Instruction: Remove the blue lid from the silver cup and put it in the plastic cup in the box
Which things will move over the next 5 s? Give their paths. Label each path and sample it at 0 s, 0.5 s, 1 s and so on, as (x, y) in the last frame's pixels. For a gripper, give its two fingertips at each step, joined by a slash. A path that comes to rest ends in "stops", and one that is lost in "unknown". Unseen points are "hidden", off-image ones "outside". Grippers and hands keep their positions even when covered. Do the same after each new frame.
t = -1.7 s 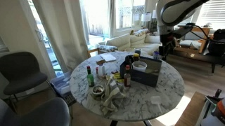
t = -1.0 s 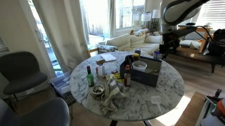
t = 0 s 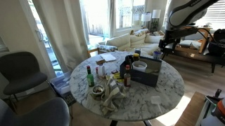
gripper: (173, 49)/(163, 52) (161, 46)/(153, 50) (161, 47)/(153, 51) (171, 51)/(166, 57) (176, 47)/(171, 54) (169, 46)/(163, 51) (164, 49)/(158, 53) (161, 49)/(155, 53) (159, 49)/(155, 53) stops

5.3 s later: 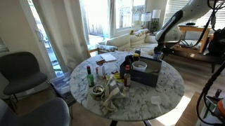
gripper: (158, 51)/(155, 53) (159, 52)/(156, 54) (158, 51)/(155, 53) (157, 52)/(156, 53) (156, 52)/(156, 52) (159, 50)/(157, 51) (163, 50)/(163, 50) (159, 49)/(159, 49) (159, 55)/(159, 55) (160, 55)/(160, 55) (159, 49)/(159, 49)

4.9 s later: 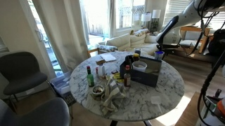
gripper: (160, 51)/(159, 51) (156, 45)/(156, 45) (153, 37)/(152, 38) (173, 44)/(170, 47) (178, 45)/(177, 51) (168, 46)/(164, 51) (163, 46)/(157, 48) (161, 45)/(156, 47) (163, 44)/(158, 47) (158, 43)/(157, 46) (165, 47)/(165, 50)

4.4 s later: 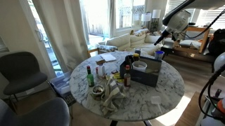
blue round lid: (160, 53) (160, 53) (160, 53) (160, 53) (160, 53) (159, 52) (158, 48) (151, 34) (149, 39) (147, 44) (145, 48)
gripper: (158, 42)/(155, 45) (165, 47)/(165, 50) (166, 47)/(167, 50) (165, 47)/(167, 51) (161, 48)/(162, 51) (160, 51)/(160, 51) (160, 45)/(160, 46) (153, 30)/(153, 30) (145, 33)/(146, 33) (148, 41)/(148, 41) (150, 48)/(150, 48)

